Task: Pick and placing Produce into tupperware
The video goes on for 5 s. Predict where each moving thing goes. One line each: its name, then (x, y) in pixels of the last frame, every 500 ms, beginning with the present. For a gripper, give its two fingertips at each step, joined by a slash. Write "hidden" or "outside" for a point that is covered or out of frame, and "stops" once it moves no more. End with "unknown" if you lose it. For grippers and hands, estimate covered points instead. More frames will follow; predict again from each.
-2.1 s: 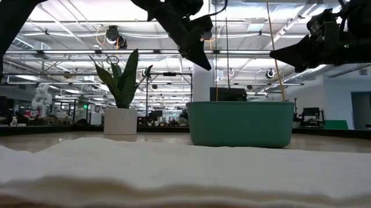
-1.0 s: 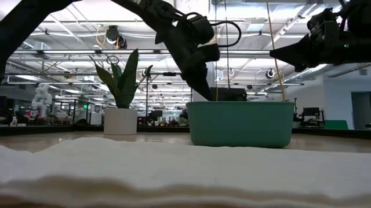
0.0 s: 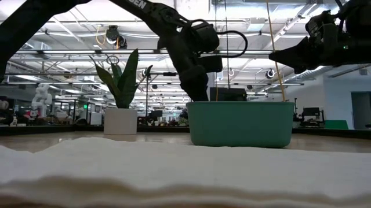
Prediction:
robot's left gripper: (211, 113)/(210, 113) (210, 116)/(210, 116) (210, 126)/(209, 127) (212, 125)/(213, 126) (210, 124)/(211, 126) (219, 108)/(204, 113) (218, 98)/(197, 109) (216, 111)/(190, 122) (222, 108)/(196, 122) (222, 119)/(197, 132) (223, 119)/(197, 132)

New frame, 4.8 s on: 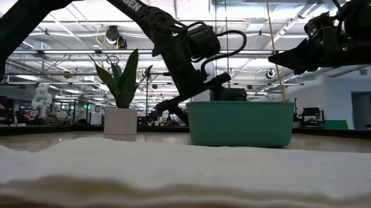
red strawberry: hidden hidden hidden hidden hidden hidden (216, 75) (219, 60) (226, 40) (230, 34) (233, 27)
robot's left gripper: (222, 120)/(197, 132) (220, 127)/(199, 136) (221, 129)/(202, 138) (215, 132)/(206, 136) (214, 129)/(205, 134) (221, 90)/(214, 96) (220, 78)/(215, 82) (223, 62)/(220, 61) (231, 42)/(230, 36) (234, 40)/(233, 33) (239, 31)/(237, 23)

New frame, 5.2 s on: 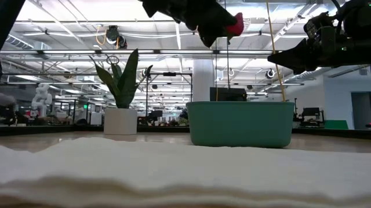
red strawberry: (234, 26) (225, 45) (216, 63) (214, 66) (221, 67) (228, 88) (240, 84) (250, 86) (253, 93) stops
robot's left gripper: (239, 30)/(236, 22) (230, 55)/(227, 52) (221, 67)/(217, 64) (219, 71)/(218, 66) (221, 73)/(218, 69) (233, 90)/(229, 89) (243, 83)/(238, 82) (256, 90)/(251, 87) (255, 100)/(250, 98) (255, 100)/(252, 97) (257, 99)/(254, 95)

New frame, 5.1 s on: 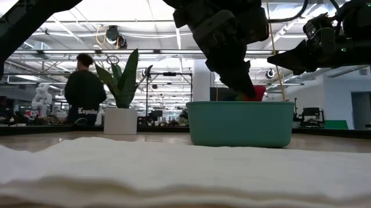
robot's left gripper: (255, 100)/(253, 96) (250, 102)/(248, 98) (251, 98)/(249, 91) (239, 114)/(239, 108) (239, 118)/(238, 112) (242, 119)/(241, 114) (244, 119)/(242, 115) (243, 121)/(242, 118) (239, 131)/(239, 127) (237, 136)/(236, 133) (235, 138)/(234, 136)

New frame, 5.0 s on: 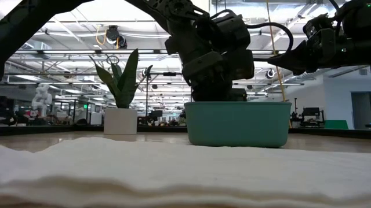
robot's left gripper: (235, 138)/(233, 136) (234, 140)/(231, 136) (232, 124)/(228, 120) (231, 103)/(228, 99) (230, 102)/(229, 101) (200, 67)/(200, 67) outside outside outside outside (96, 13)/(96, 13)
robot's right gripper: (269, 65)/(269, 65) (269, 65)/(269, 65) (269, 65)/(269, 65) (269, 65)/(269, 65) (269, 65)/(269, 65) (269, 65)/(269, 65) (269, 64)/(269, 64) (269, 65)/(269, 65) (269, 59)/(269, 59) (271, 48)/(271, 48) (275, 38)/(275, 38)

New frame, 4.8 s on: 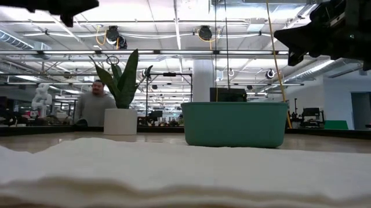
robot's left gripper: (100, 2)/(100, 2) (93, 24)/(93, 24) (91, 39)/(91, 39) (90, 32)/(90, 32) (90, 38)/(90, 38) (89, 43)/(89, 43) (92, 60)/(92, 60) (91, 55)/(91, 55) stops
robot's right gripper: (275, 40)/(275, 40) (273, 40)/(273, 40) (274, 41)/(274, 41) (282, 21)/(282, 21) (288, 24)/(288, 24) (286, 39)/(286, 39) (285, 53)/(285, 53) (292, 46)/(292, 46) (297, 41)/(297, 41) (297, 33)/(297, 33) (297, 34)/(297, 34)

